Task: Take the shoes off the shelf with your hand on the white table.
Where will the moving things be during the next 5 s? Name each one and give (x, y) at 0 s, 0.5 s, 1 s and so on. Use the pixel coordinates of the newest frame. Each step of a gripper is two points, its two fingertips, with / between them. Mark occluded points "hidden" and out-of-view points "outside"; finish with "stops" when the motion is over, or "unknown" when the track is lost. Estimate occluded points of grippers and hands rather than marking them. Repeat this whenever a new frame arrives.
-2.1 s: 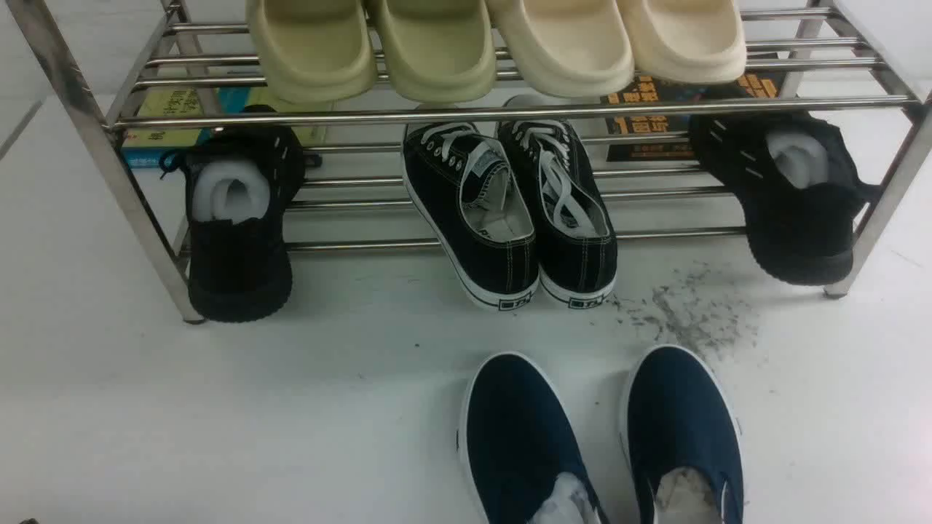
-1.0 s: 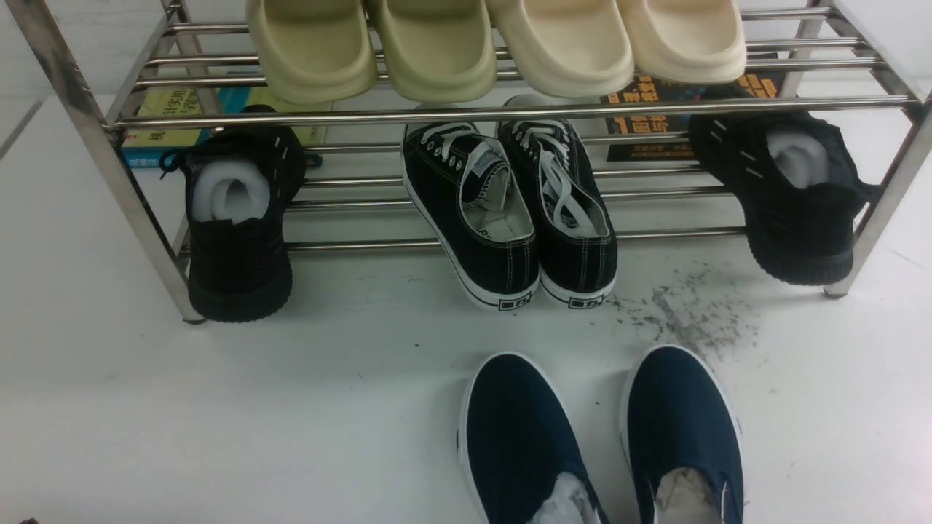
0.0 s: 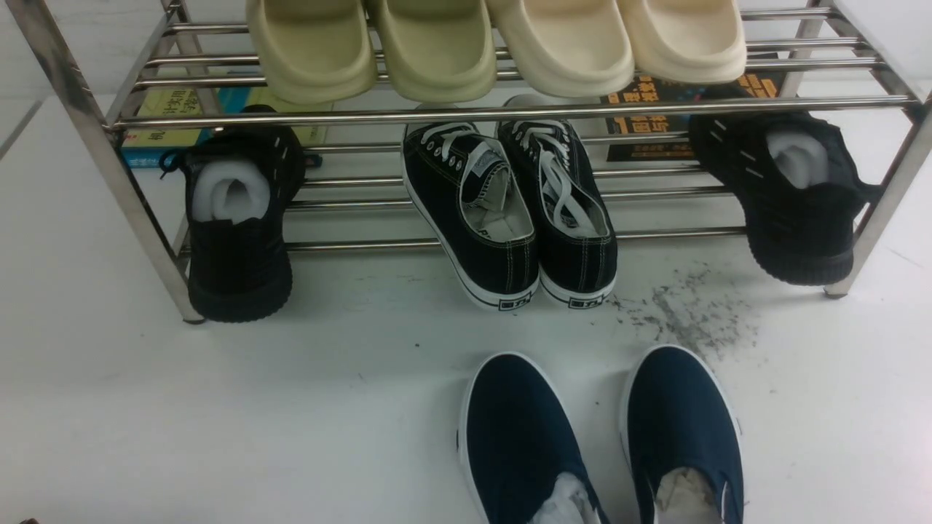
black canvas sneaker with white laces: (470, 208) (470, 208) (470, 208) (470, 208) (470, 208) (470, 208) (470, 208) (481, 207) (450, 217) (591, 218) (820, 185)
robot's right gripper: outside outside (889, 401)/(892, 401) (638, 259)/(647, 255) (468, 261)/(495, 243) (474, 232)/(502, 214) (451, 241)/(493, 218) (458, 236)/(461, 234) (424, 246)/(427, 245) (511, 189)/(514, 187) (904, 296)/(908, 293)

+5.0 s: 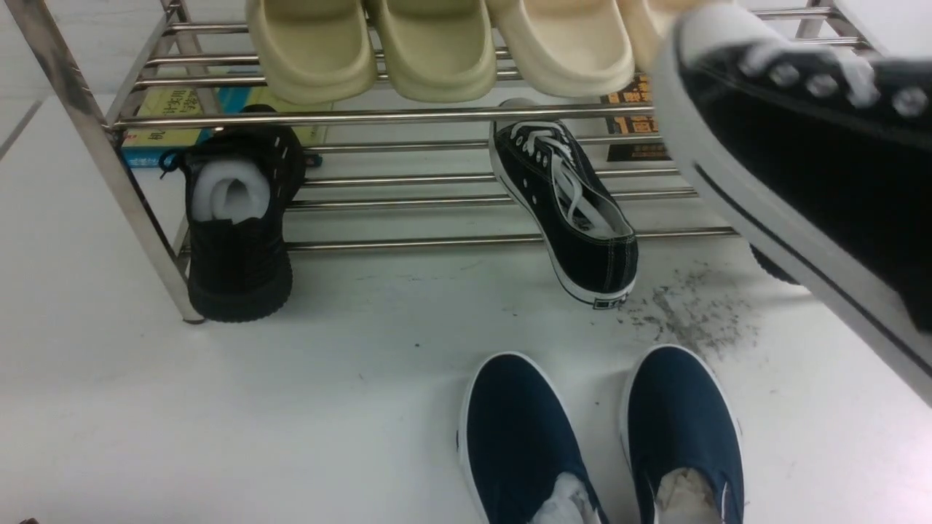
black canvas sneaker with white laces: (820, 185) (878, 409) (852, 412) (836, 425) (820, 439) (814, 444) stops
black canvas sneaker with white laces: (566, 205) (566, 205) (566, 205) (566, 205) (566, 205) (566, 205) (566, 205) (566, 205) (566, 205) (571, 204) (666, 219)
robot's right gripper: (904, 296)/(908, 293) (911, 520)/(916, 519) (809, 477)/(814, 476) (768, 505)/(776, 504) outside (782, 467)/(854, 435) (586, 275)/(588, 273) (550, 265)/(608, 236) (539, 252)/(587, 231) (556, 258)/(564, 253) (638, 314)/(642, 312)

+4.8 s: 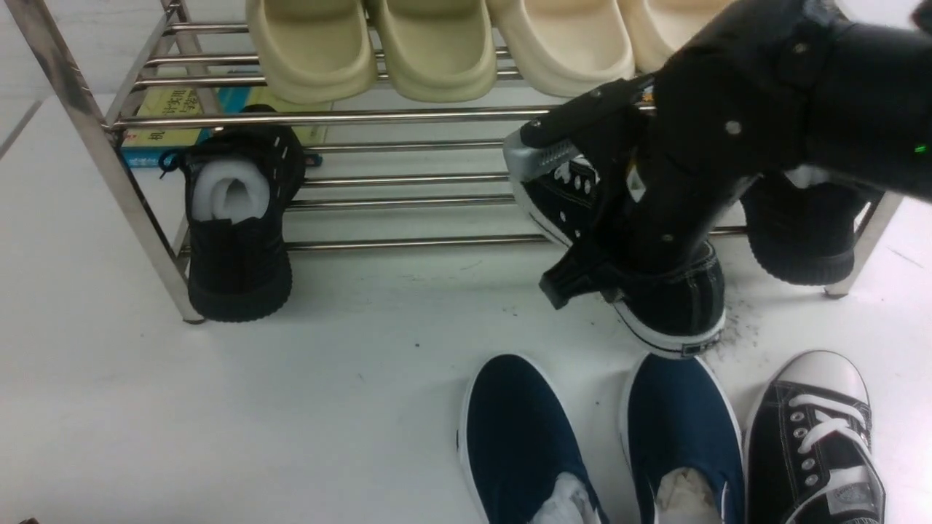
black canvas sneaker with white laces: (622, 243) (732, 182) (880, 230) (897, 329) (909, 412) (905, 432) (906, 442) stops
robot's right gripper: (604, 287)/(608, 285) (742, 247)/(746, 244) outside outside outside outside outside (913, 420)/outside outside outside outside

